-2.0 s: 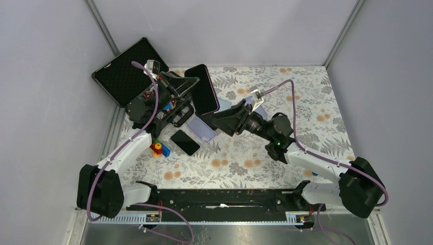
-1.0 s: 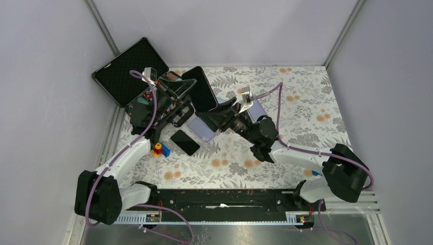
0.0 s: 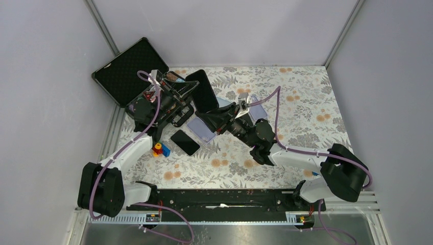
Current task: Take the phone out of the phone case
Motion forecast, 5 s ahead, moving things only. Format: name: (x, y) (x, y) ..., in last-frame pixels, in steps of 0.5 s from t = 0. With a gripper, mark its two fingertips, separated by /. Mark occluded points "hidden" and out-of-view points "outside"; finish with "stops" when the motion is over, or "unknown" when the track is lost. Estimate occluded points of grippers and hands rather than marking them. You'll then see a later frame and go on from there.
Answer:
robot's right gripper: (199, 113)/(202, 109) (200, 114)/(204, 110) (207, 117)/(213, 113) (209, 121)/(216, 113) (215, 100)/(218, 94) (212, 104)/(212, 102) (213, 104)/(212, 102) (213, 107)/(212, 105) (212, 110)/(211, 106) (212, 113)/(213, 108) (221, 113)/(224, 103)

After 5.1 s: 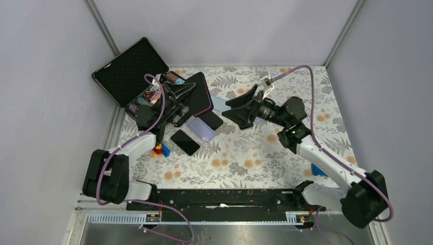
purple phone with black screen: (198, 94) (198, 94) (198, 94) (198, 92) (196, 89) (198, 91) (198, 93) (202, 95) (207, 100) (208, 102) (207, 105)
black phone case: (199, 94) (199, 94) (199, 94) (198, 92) (196, 89) (198, 91) (198, 93) (202, 95) (207, 100) (208, 103) (207, 106)
robot's left gripper: (197, 84)/(196, 83) (197, 84)/(196, 83) (198, 85)/(197, 83) (197, 84)/(196, 82) (195, 81)/(194, 80) (195, 82)/(194, 81) (197, 86)/(194, 82) (197, 102)/(195, 92) (184, 93)/(194, 94) (198, 108)/(210, 115) (199, 113)/(207, 118)
robot's right gripper: (222, 112)/(225, 103) (215, 114)/(221, 109) (208, 114)/(212, 106) (207, 107)/(209, 104) (207, 102)/(208, 102) (203, 101)/(205, 101) (203, 103)/(204, 103) (208, 104)/(209, 105) (213, 109)/(214, 109) (212, 112)/(214, 112) (210, 113)/(211, 114)

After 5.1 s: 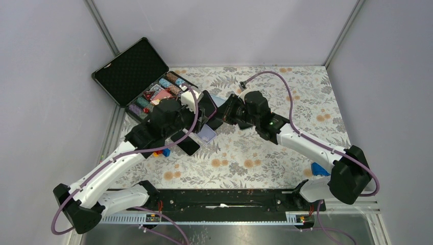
purple phone with black screen: (206, 106) (207, 107) (207, 107) (206, 107) (200, 104) (196, 97) (208, 107) (215, 118) (219, 126) hidden (238, 155)
black phone case: (207, 106) (209, 108) (210, 109) (211, 110) (212, 112) (230, 121) (243, 139) (254, 145) (257, 145) stops
robot's left gripper: (199, 113)/(208, 118) (203, 115)/(209, 119) (200, 110)/(204, 112) (199, 109)/(203, 110) (196, 108)/(197, 108) (189, 102)/(190, 103) (202, 111)/(202, 111) (211, 123)/(212, 123) (218, 132)/(218, 133) (224, 143)/(224, 143) (234, 150)/(234, 151)
robot's right gripper: (210, 113)/(211, 114) (209, 115)/(211, 116) (210, 113)/(211, 114) (210, 115)/(211, 116) (214, 117)/(215, 117) (233, 122)/(235, 123) (248, 148)/(249, 149) (260, 153)/(261, 154) (259, 147)/(268, 155) (267, 140)/(280, 150) (272, 139)/(284, 150)

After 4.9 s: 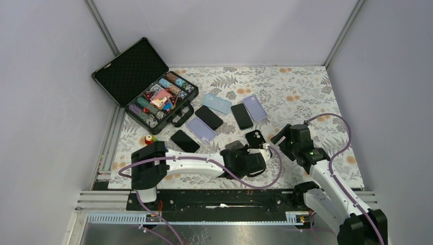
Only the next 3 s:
robot's left gripper: (233, 150)/(234, 151) (236, 157)/(237, 158) (237, 161)/(239, 166) (242, 164)/(249, 175) (237, 155)/(251, 173) (179, 125)/(201, 134) (148, 123)/(170, 124)
robot's right gripper: (272, 139)/(283, 150) (276, 135)/(288, 145) (277, 136)/(289, 147) (279, 138)/(290, 148) (283, 136)/(294, 146) (311, 127)/(325, 136) (337, 137)/(353, 145)

